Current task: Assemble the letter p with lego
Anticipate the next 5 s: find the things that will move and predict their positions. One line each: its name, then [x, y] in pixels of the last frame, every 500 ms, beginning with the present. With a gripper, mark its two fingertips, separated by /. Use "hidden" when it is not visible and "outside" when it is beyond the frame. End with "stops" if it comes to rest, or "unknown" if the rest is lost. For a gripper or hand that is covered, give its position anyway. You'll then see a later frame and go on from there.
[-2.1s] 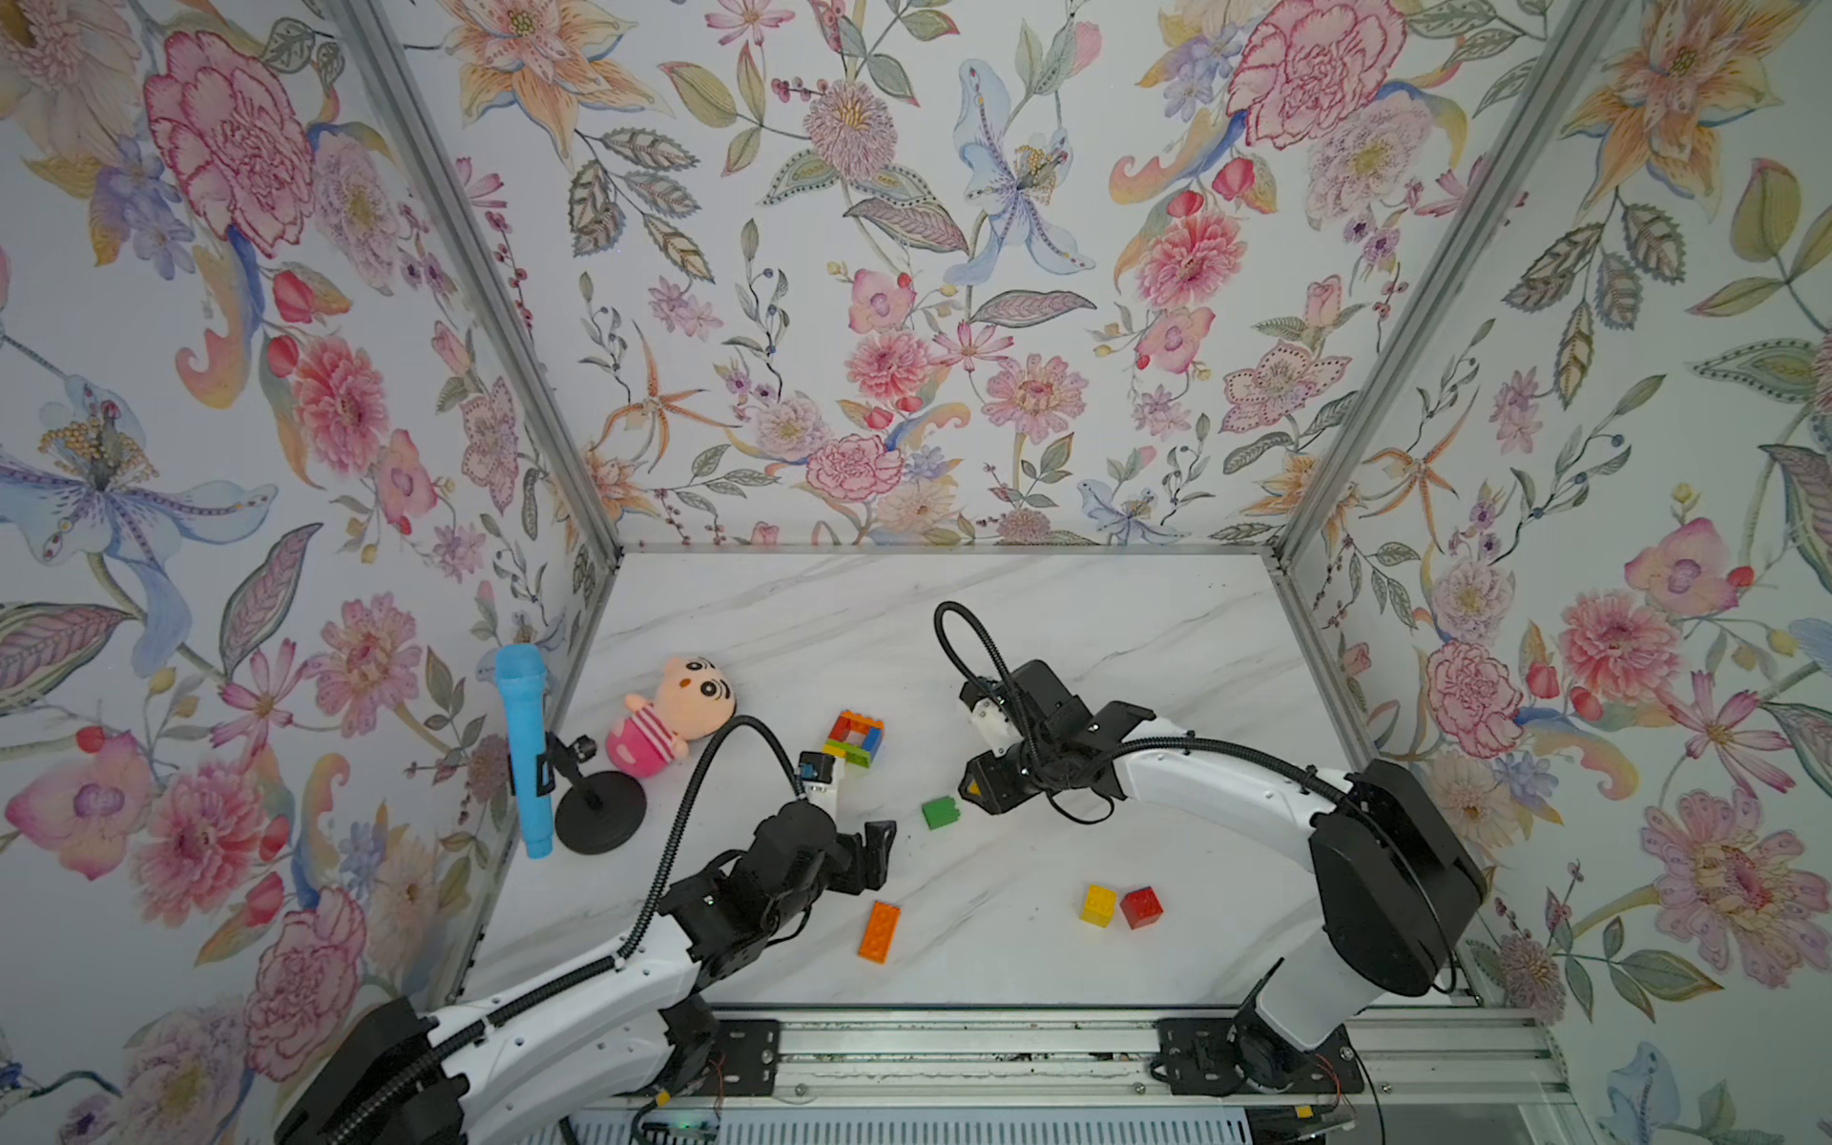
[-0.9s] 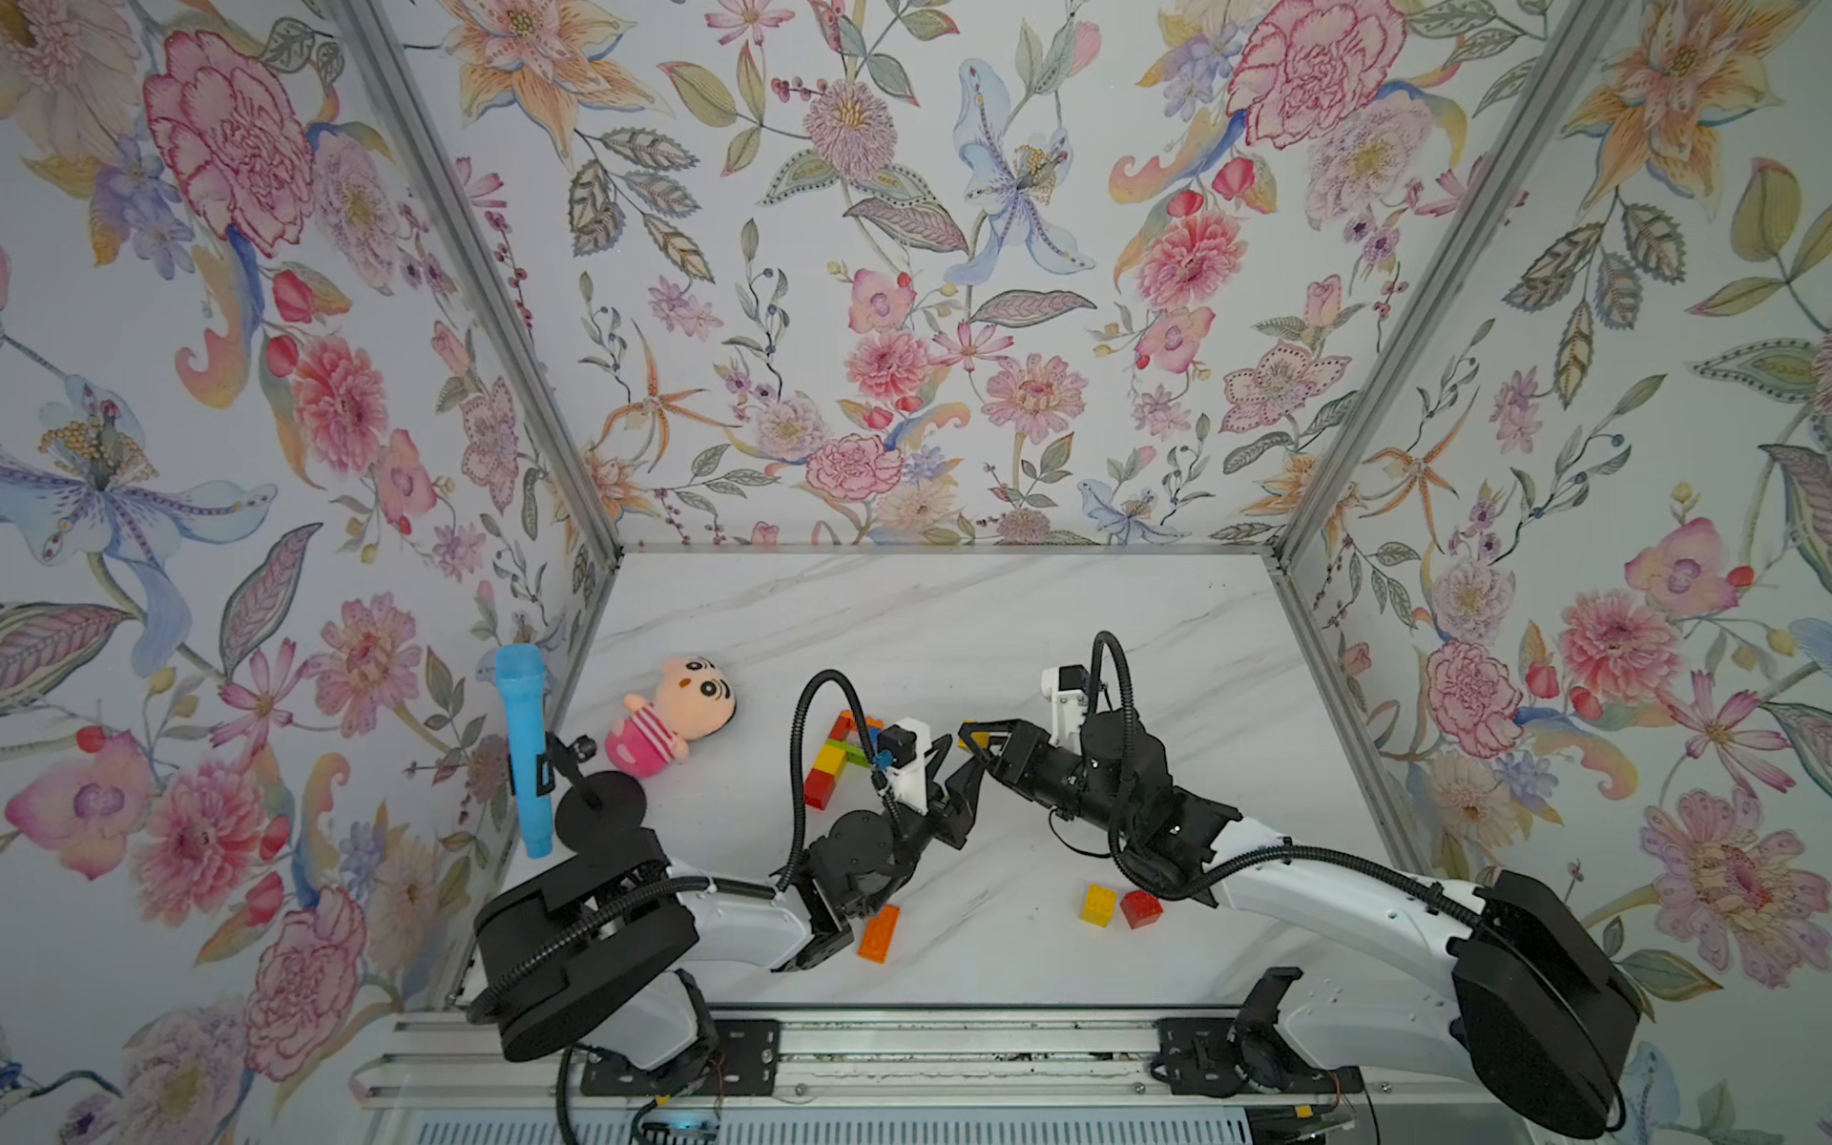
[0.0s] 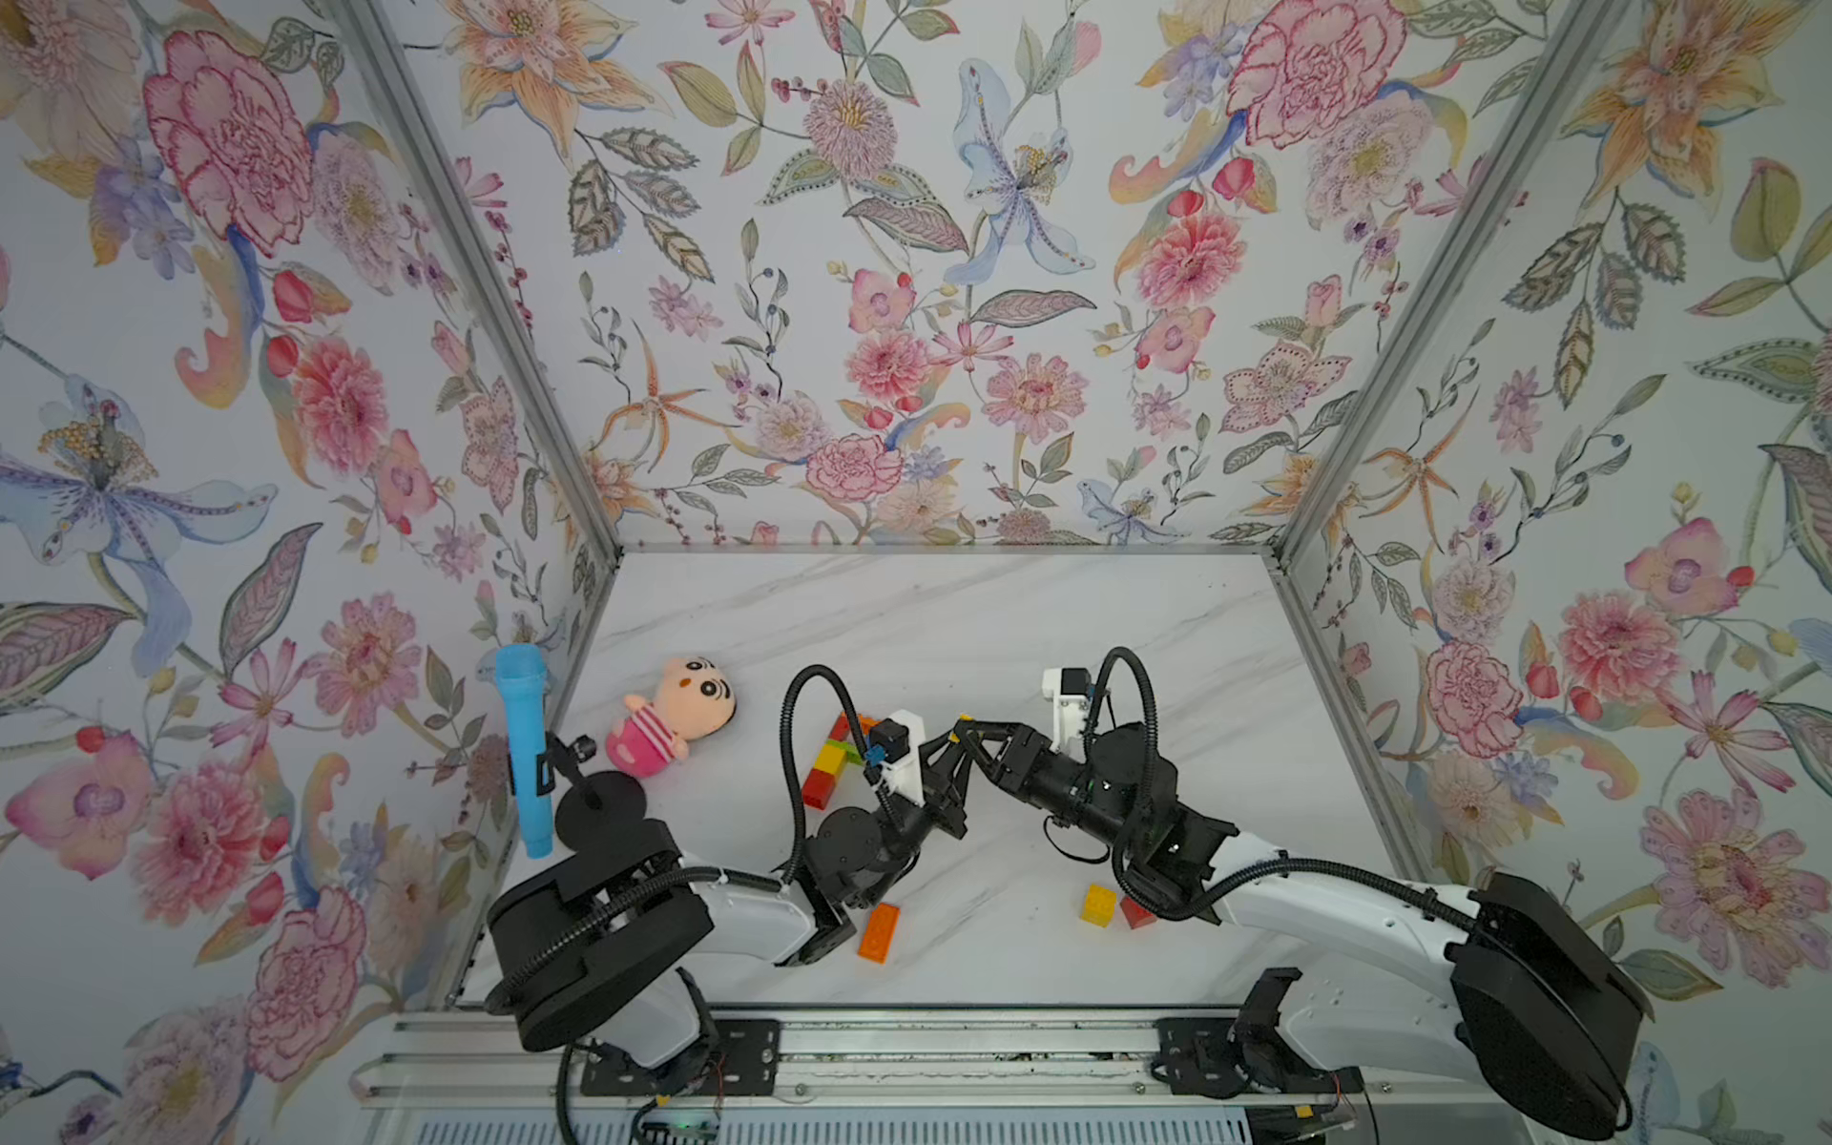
small yellow lego brick: [967, 730] [990, 710] [1011, 724] [1016, 734] [1011, 741] [1007, 747] [993, 772] [973, 803] [962, 822] stops
robot's left gripper: [963, 728]/[975, 733] [988, 710]/[1000, 714] [1014, 736]/[1026, 739] [1002, 734]/[1013, 735] [996, 733]/[1008, 733] [997, 743]/[1008, 748] [982, 763]/[989, 774] [965, 808]/[969, 821] [965, 822]/[967, 835] stops
robot's right gripper: [957, 728]/[969, 736] [1045, 696]/[1081, 717] [1146, 713]/[1190, 740] [1169, 721]/[1211, 750] [1166, 727]/[1209, 754] [1130, 732]/[1172, 749] [1025, 770]/[1057, 741] [980, 816]/[985, 787] [972, 844]/[973, 820] stops

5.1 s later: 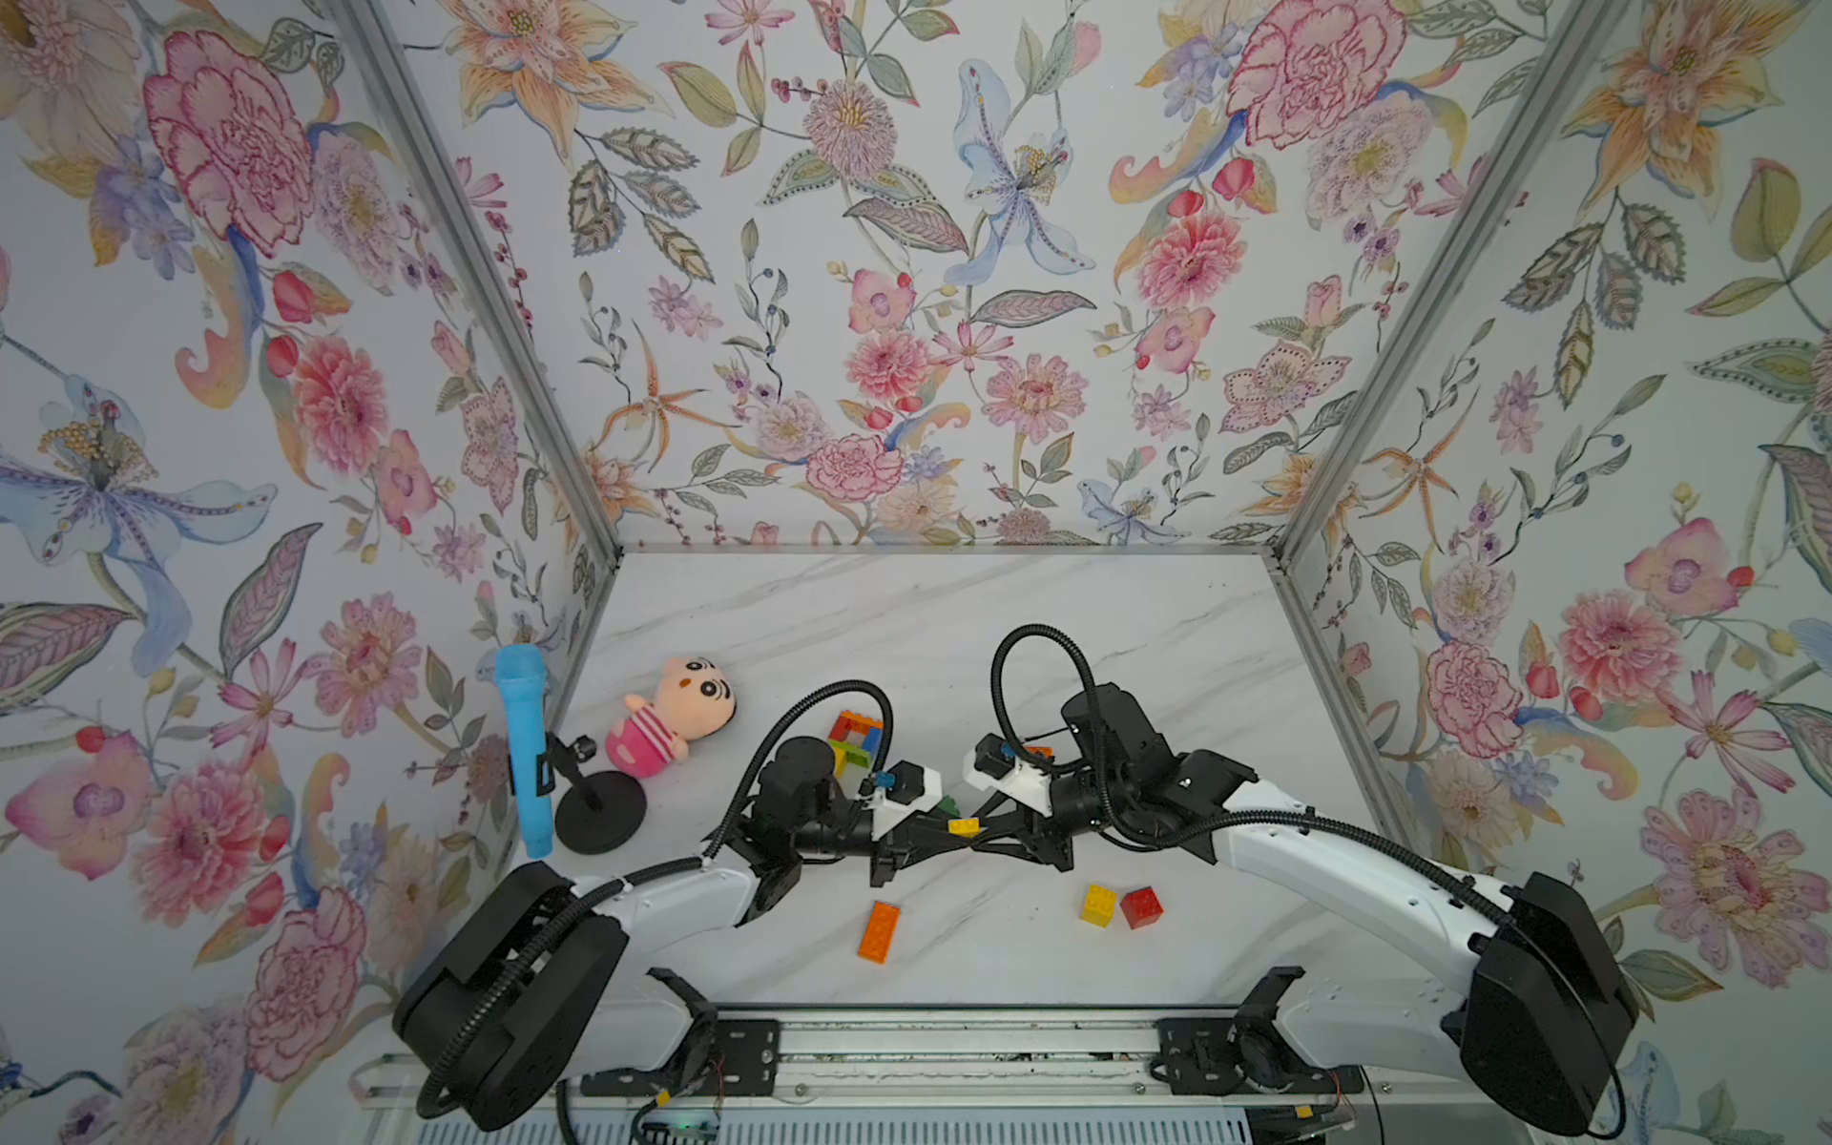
small yellow lego brick: [965, 827] [962, 833] [1019, 759] hidden hidden hidden hidden hidden hidden hidden hidden
robot's left gripper: [967, 828]/[969, 842] [967, 834]/[968, 850] [862, 727]/[917, 781] [727, 734]/[803, 735] [718, 737]/[794, 734] stops
robot's right gripper: [970, 845]/[972, 825] [968, 843]/[968, 831] [1018, 762]/[1026, 756] [1069, 755]/[1079, 756] [1054, 751]/[1064, 753] [1047, 744]/[1057, 746] [1047, 746]/[1057, 748] stops

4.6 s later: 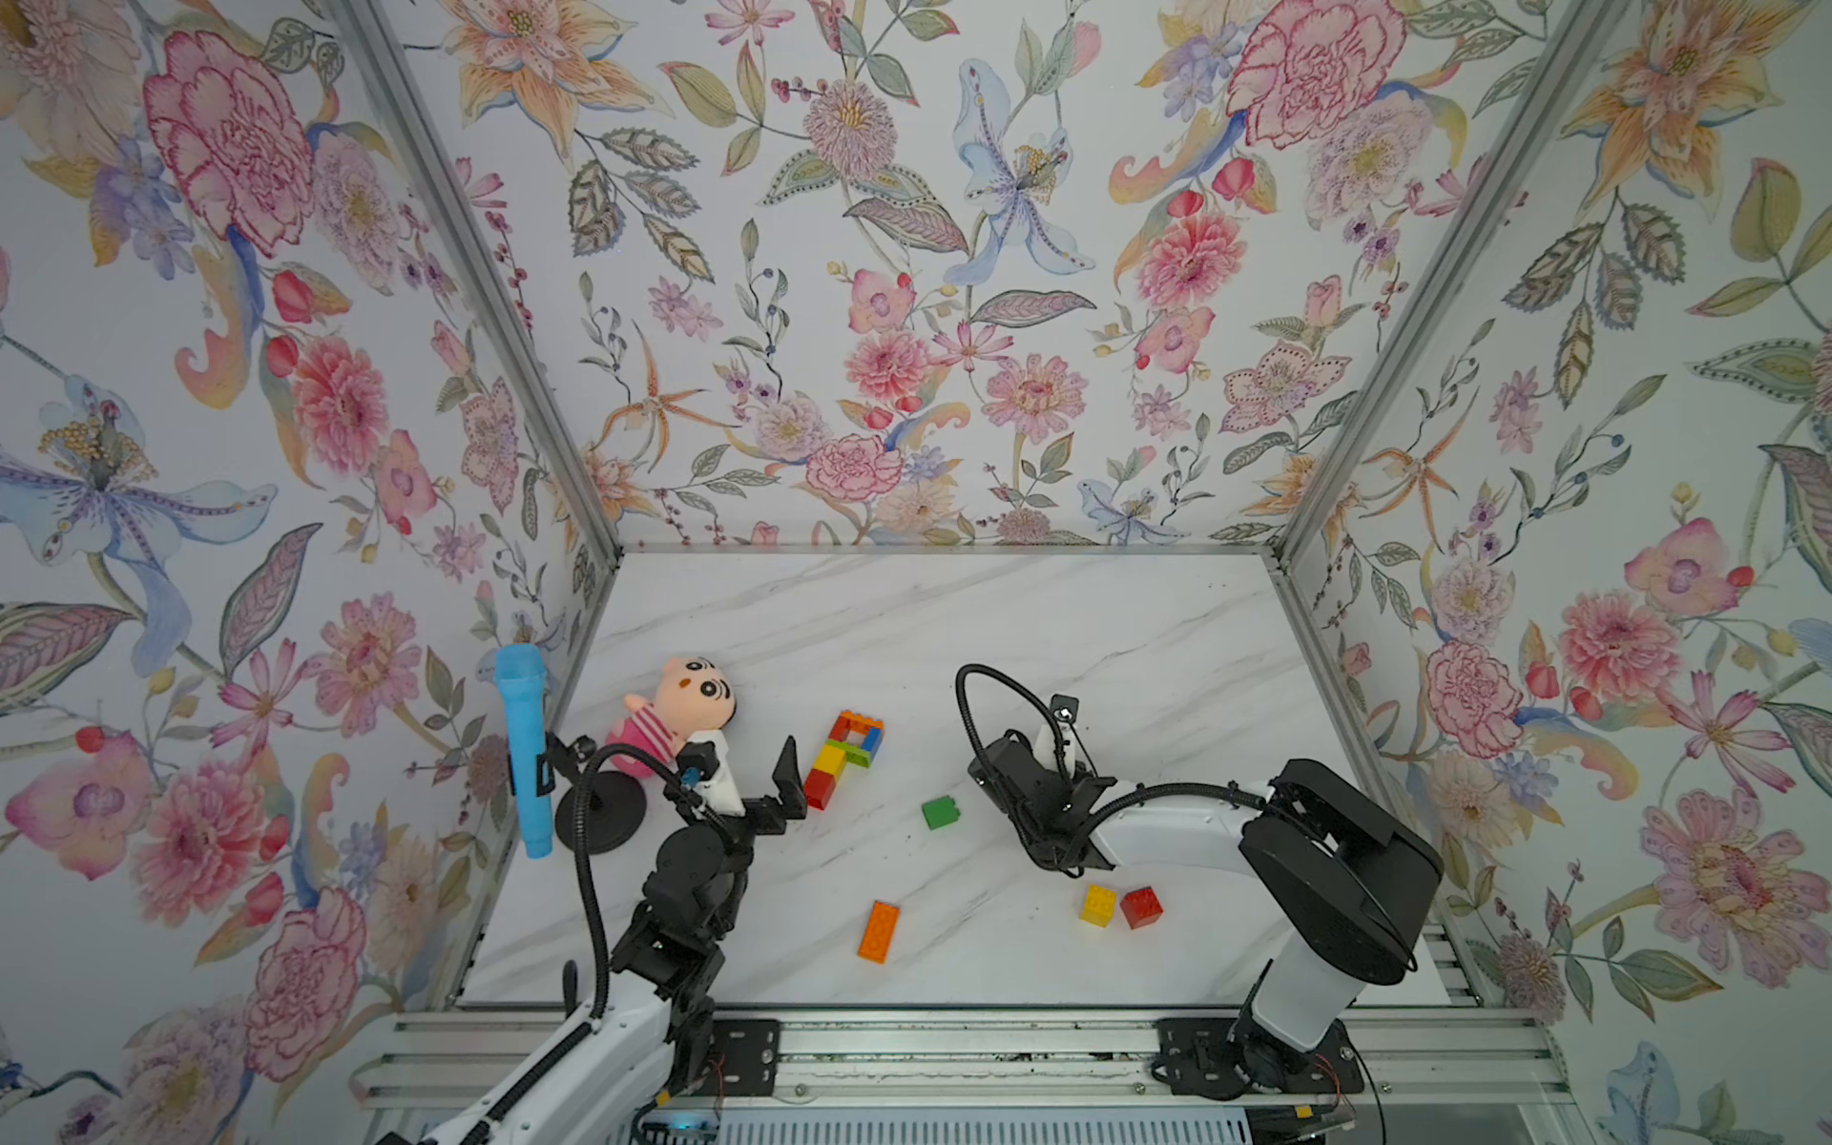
long orange lego brick: hidden hidden [1016, 753] [1002, 742] [999, 739] hidden [996, 728] [988, 719] [985, 719] [985, 727] [990, 735]
robot's right gripper: [1041, 756]/[1051, 758] [1041, 759]/[1051, 762] [1039, 758]/[1048, 760] [1030, 746]/[1040, 749] [1036, 747]/[1045, 749] [1026, 736]/[1035, 737] [1011, 723]/[1020, 722] [1006, 717]/[1015, 716] [997, 711]/[1006, 711] [1004, 752]/[1013, 751] [1008, 761]/[1017, 760]

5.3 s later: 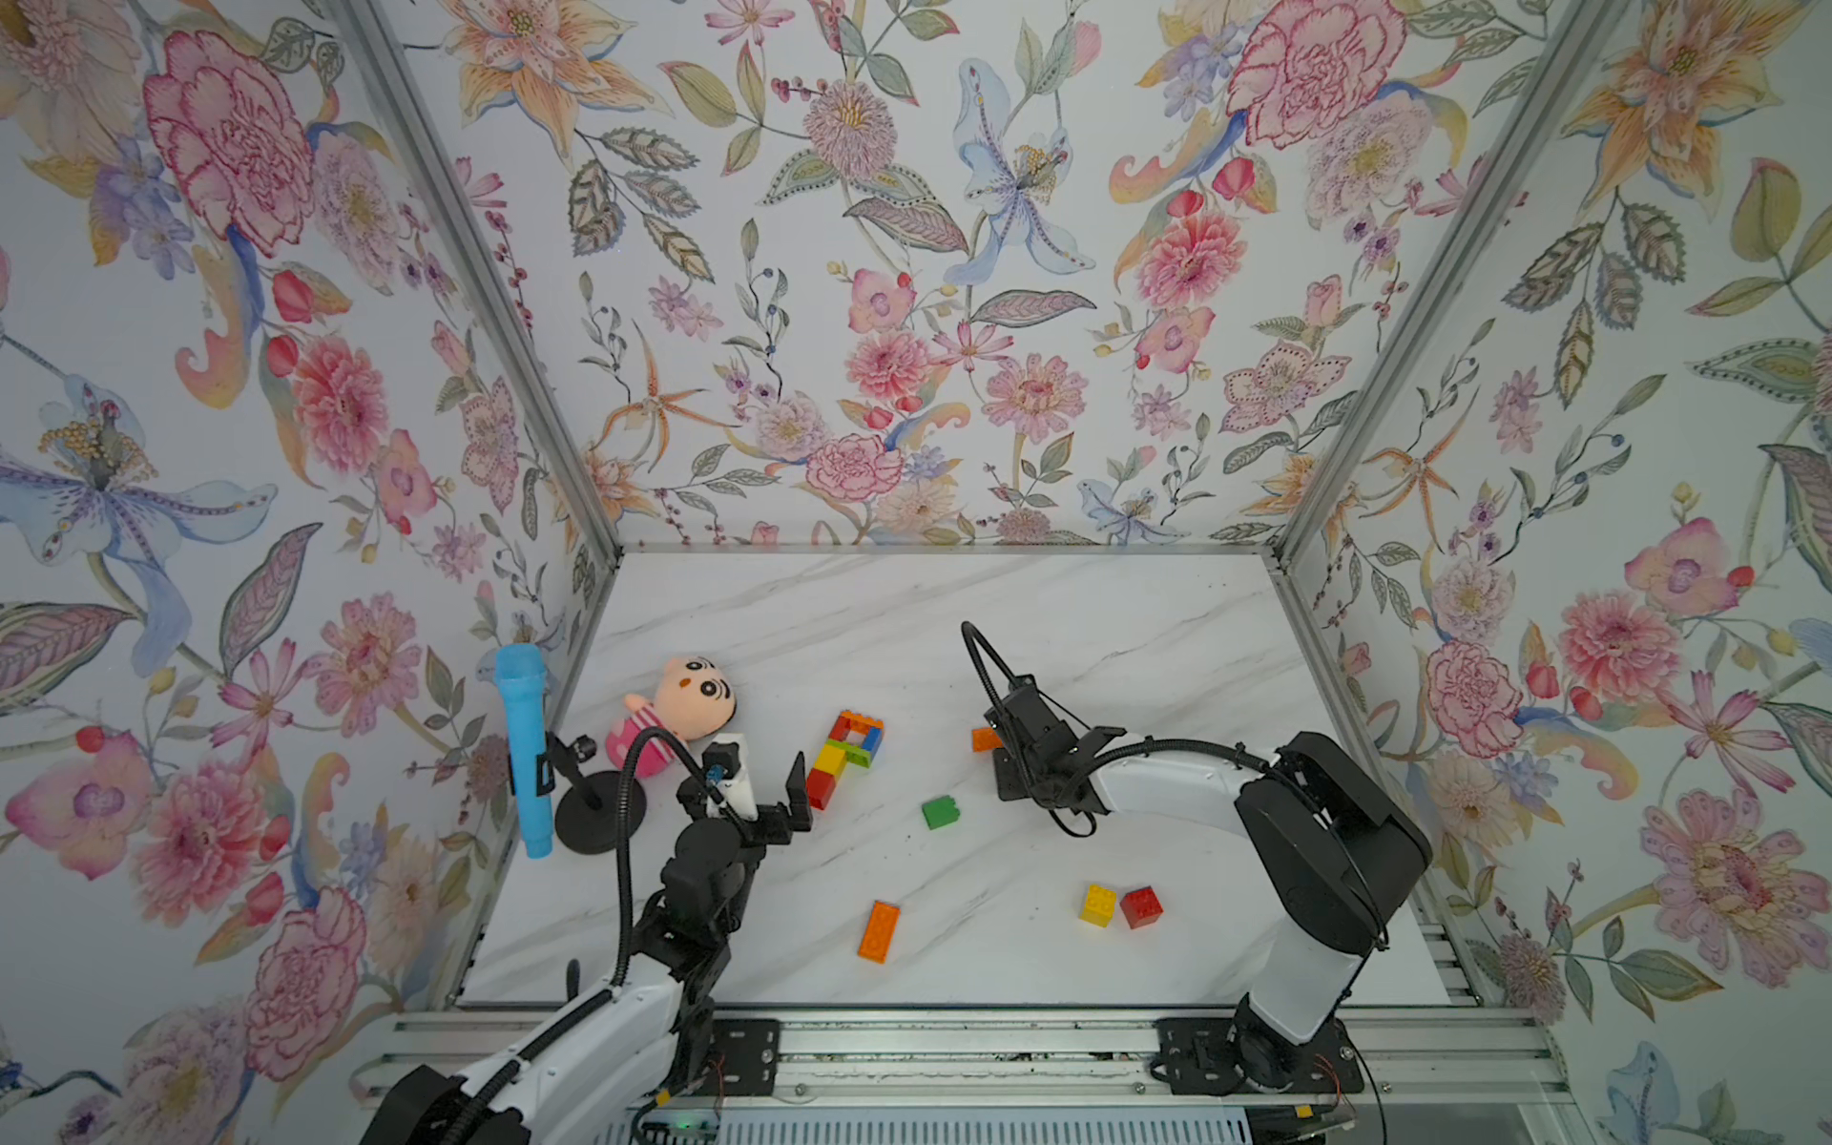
long orange lego brick: [993, 739] [1011, 767] [1024, 799] [1033, 833] stops
small green lego brick: [939, 810] [939, 810] [939, 810] [939, 810] [939, 810] [939, 810] hidden hidden hidden [965, 781] [967, 780]
robot's left gripper: [724, 754]/[800, 755] [728, 750]/[804, 753] [728, 749]/[804, 752] [728, 749]/[804, 752] [731, 748]/[806, 752] [866, 720]/[931, 758] [913, 774]/[958, 825] [920, 790]/[952, 833] [937, 804]/[950, 823] [945, 778]/[962, 797] [965, 770]/[983, 790]
robot's right gripper: [1015, 765]/[1023, 764] [1036, 793]/[1045, 791] [1057, 819]/[1066, 816] [1067, 842]/[1075, 838] [1052, 845]/[1077, 830] [1057, 774]/[1097, 760] [1088, 734]/[1127, 734] [1083, 740]/[1120, 742] [1087, 739]/[1122, 745] [1042, 759]/[1070, 765] [993, 776]/[1013, 777]

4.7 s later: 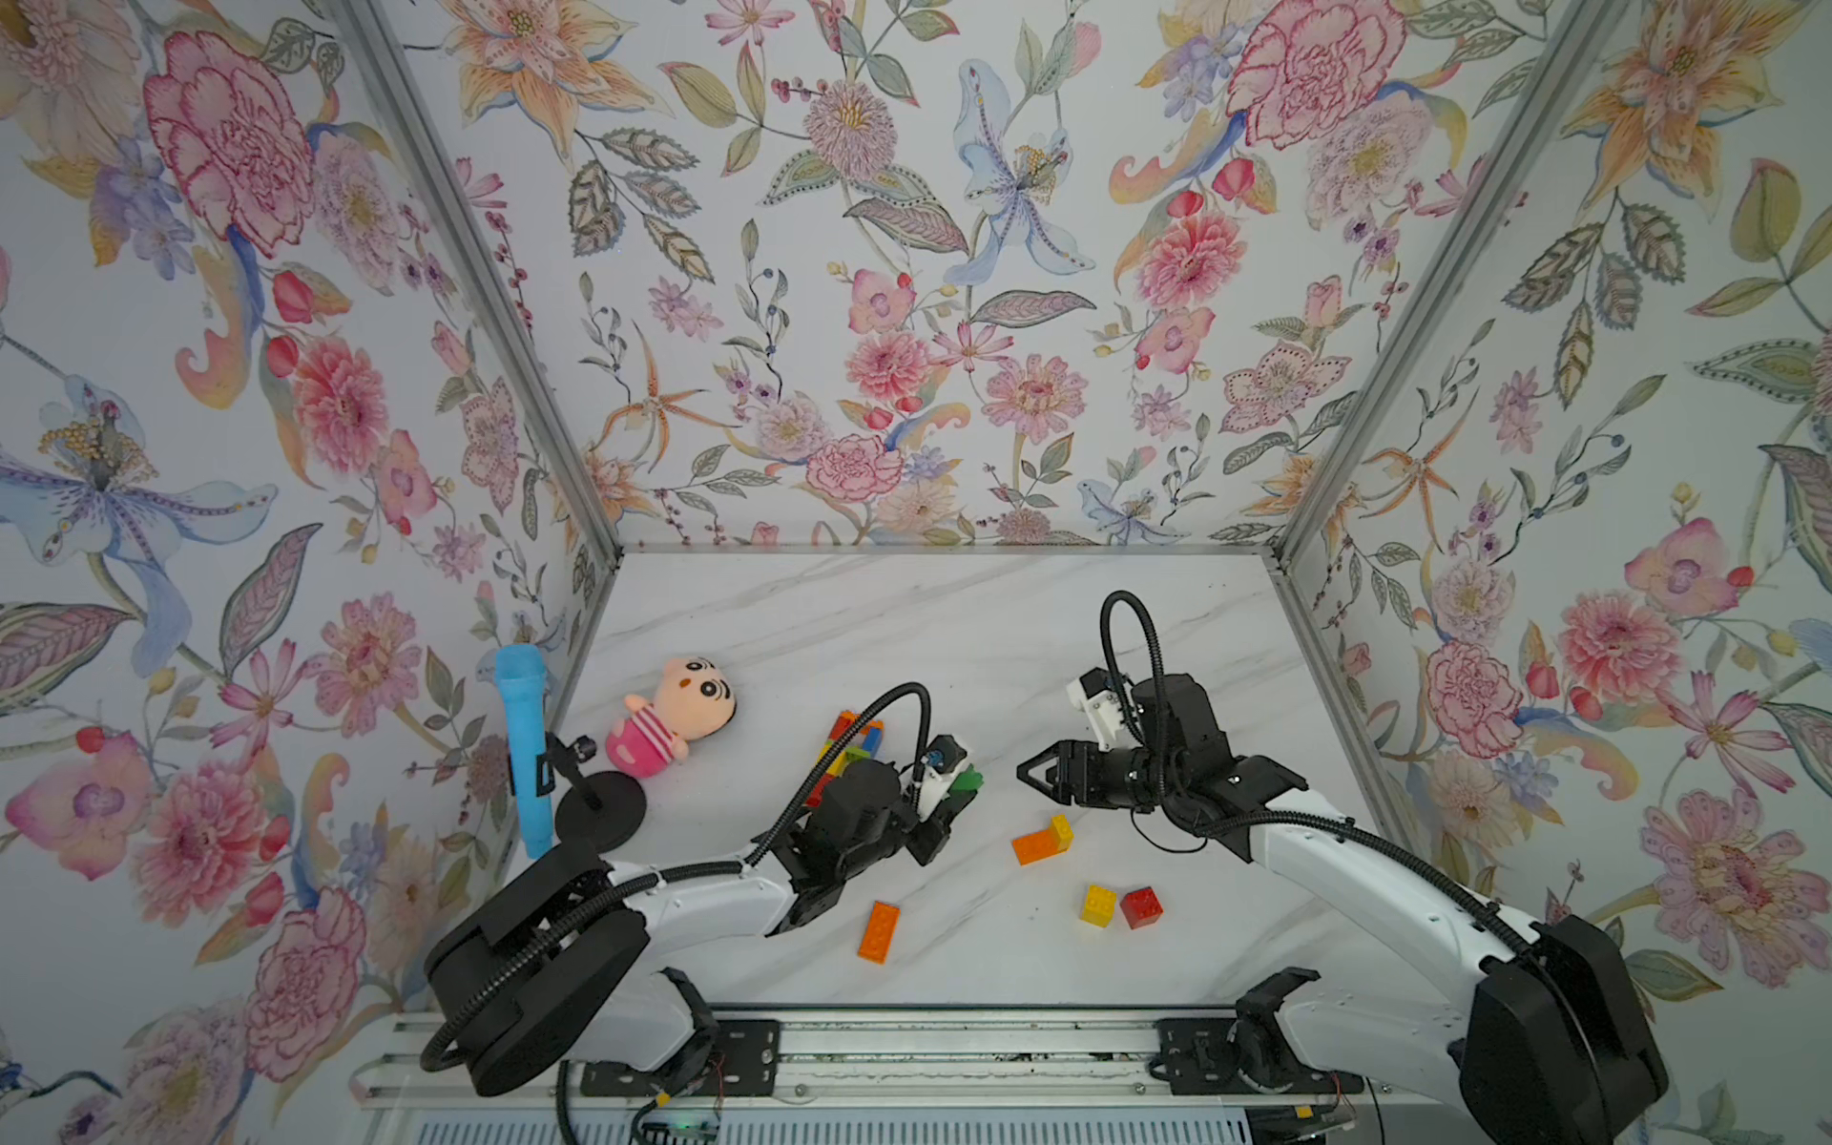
robot's left gripper: [957, 773]/[974, 793] [966, 769]/[983, 790] [972, 778]/[988, 799] [952, 762]/[994, 814] [807, 747]/[878, 776] [785, 746]/[858, 768] stops
robot's right gripper: [1019, 771]/[1046, 775] [987, 776]/[1004, 776] [976, 781]/[988, 781] [991, 790]/[998, 789] [1015, 822]/[1025, 820] [1027, 835]/[1036, 833] [1021, 839]/[1031, 837] [1018, 840]/[1028, 838] [1017, 837]/[1026, 833] [1004, 831]/[1013, 827] [988, 824]/[997, 820]

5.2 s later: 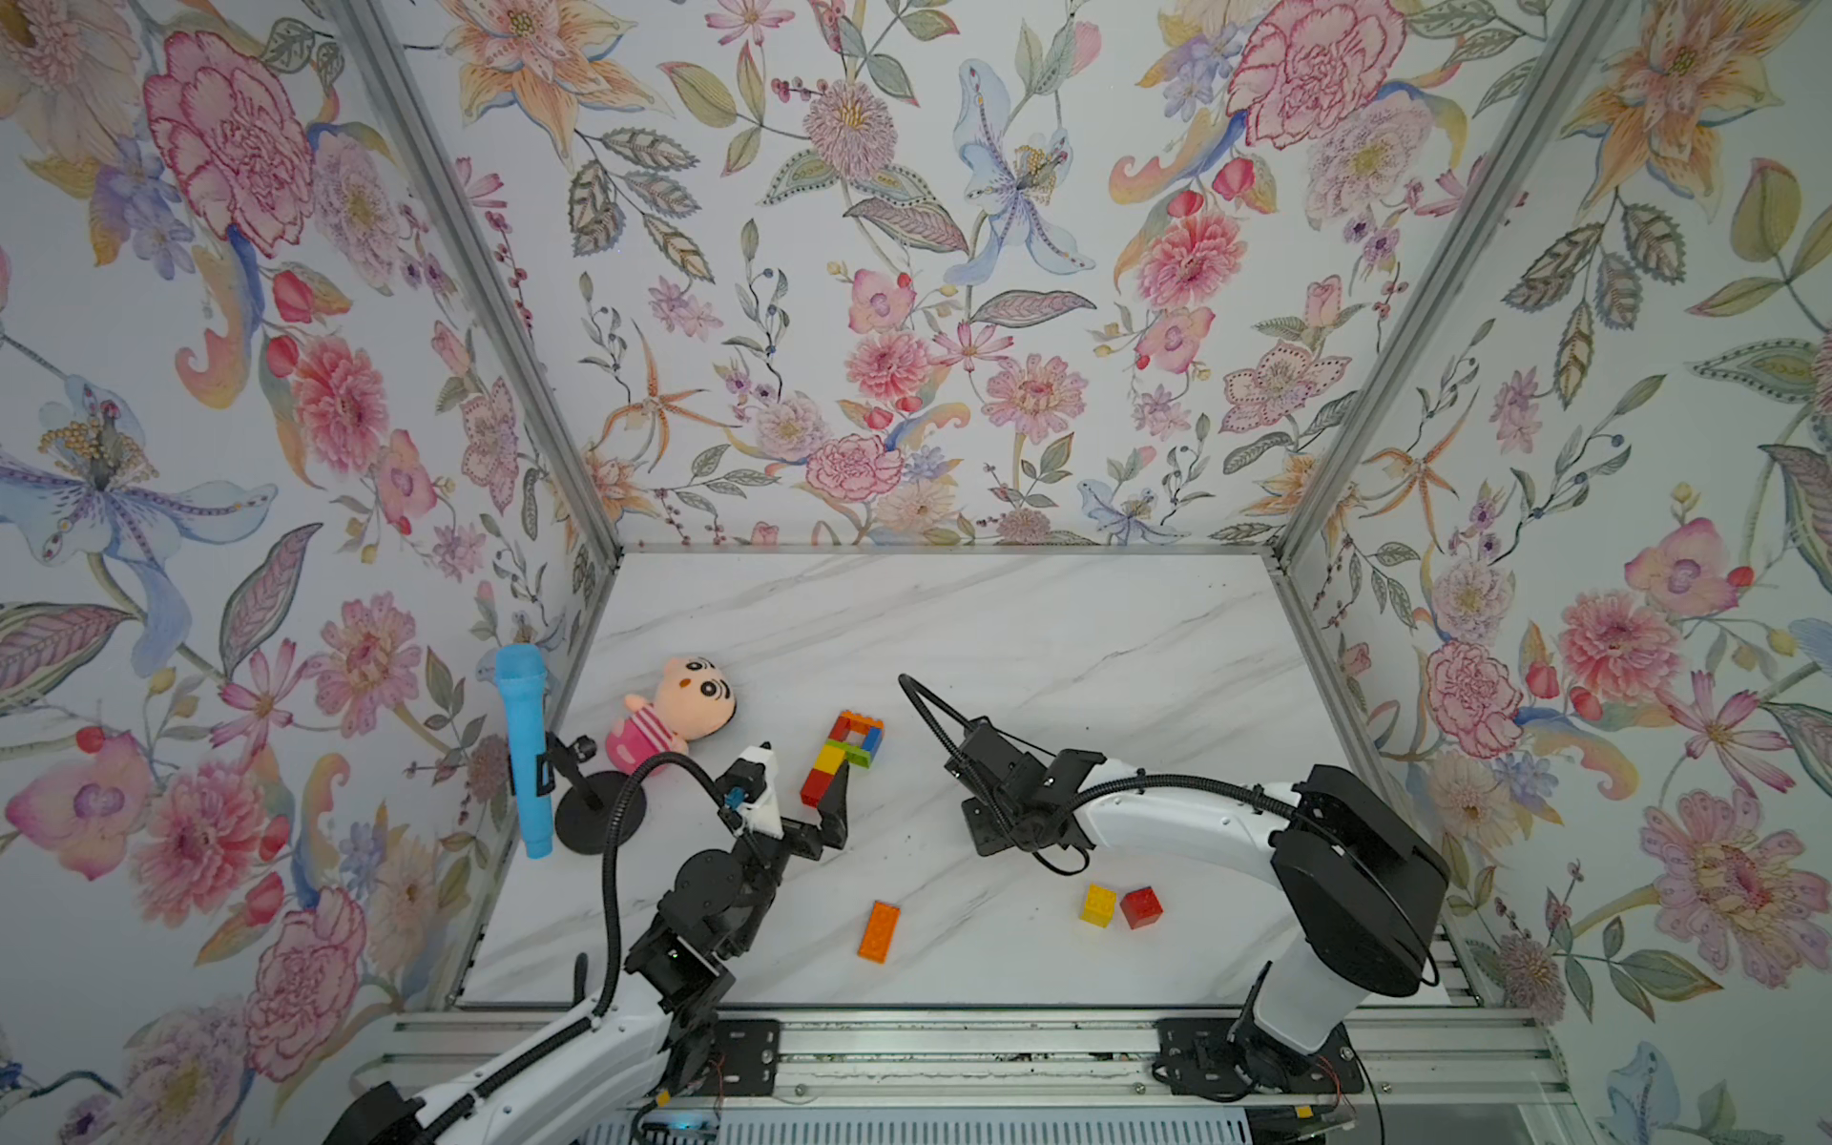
long orange lego brick: [879, 930] [879, 930] [879, 930] [879, 930] [879, 930] [878, 930] [885, 923] [923, 818] [966, 764] [999, 769] [1006, 791]
robot's left gripper: [769, 745]/[845, 763] [769, 751]/[844, 768] [771, 762]/[845, 778] [802, 762]/[872, 777] [848, 864]/[908, 888] [858, 910]/[900, 929] [876, 909]/[898, 919] [918, 782]/[939, 786] [977, 736]/[991, 750] [1004, 757]/[1010, 777] [1010, 788]/[1010, 811]
robot's right gripper: [988, 826]/[998, 822] [983, 823]/[992, 819] [981, 847]/[1001, 838] [982, 828]/[1014, 812] [1028, 782]/[1063, 771] [1042, 766]/[1077, 756] [1053, 771]/[1089, 765] [1038, 784]/[1057, 769] [1012, 796]/[1018, 767] [991, 812]/[989, 782] [992, 839]/[985, 805]

